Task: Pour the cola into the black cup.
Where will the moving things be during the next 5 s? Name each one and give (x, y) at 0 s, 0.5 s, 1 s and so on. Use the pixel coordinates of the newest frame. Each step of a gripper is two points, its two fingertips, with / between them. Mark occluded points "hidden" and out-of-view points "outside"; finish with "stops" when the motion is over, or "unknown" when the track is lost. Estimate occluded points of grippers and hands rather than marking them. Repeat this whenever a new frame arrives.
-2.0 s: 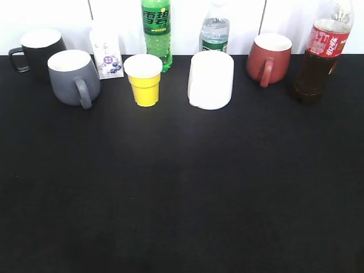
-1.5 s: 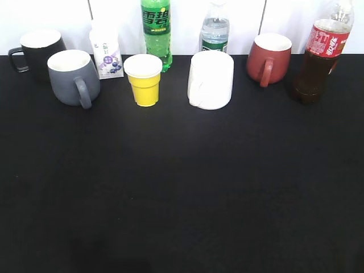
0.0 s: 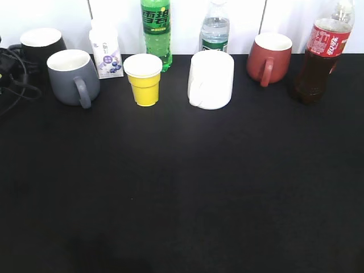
black mug with white interior: (42, 55) (19, 28) (70, 93) (73, 95) (73, 95) (82, 108) (108, 128) (113, 138) (114, 145) (115, 150) (113, 144)
cola bottle with red label: (324, 52) (324, 52) (324, 52) (324, 52) (324, 51) (324, 50) (218, 30) (187, 61) (184, 65) (184, 64) (195, 44)
robot's left gripper: (20, 54)/(23, 54) outside (38, 70)/(41, 71) (40, 70)/(43, 71) (40, 70)/(43, 71) (54, 79)/(57, 80) (88, 95)/(91, 97) (96, 104)/(99, 105) (99, 114)/(101, 116) (99, 112)/(101, 114) (98, 111)/(101, 112)
robot's right gripper: outside outside outside (320, 78)/(355, 79) (298, 71)/(324, 70) (308, 75)/(329, 70) (206, 48)/(224, 26) (199, 69)/(206, 44) (206, 54)/(209, 29) (207, 49)/(208, 24) (208, 47)/(214, 21)

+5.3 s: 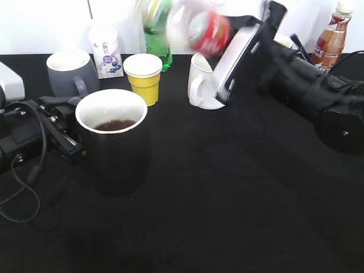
black mug with white interior: (112, 140) (39, 84) (22, 62) (32, 59) stops
cola bottle with red label: (202, 31) (275, 27) (314, 25) (328, 25) (331, 34) (332, 48) stops
robot's left gripper: (93, 103)/(96, 104) (38, 79)/(41, 80) outside (14, 57)/(20, 56) outside outside outside outside outside stops
robot's right gripper: (204, 47)/(218, 22) (235, 39)/(256, 33) (300, 43)/(321, 41) (300, 43)/(321, 40) (336, 19)/(358, 20) (310, 69)/(331, 68) (321, 87)/(353, 87) outside outside stops

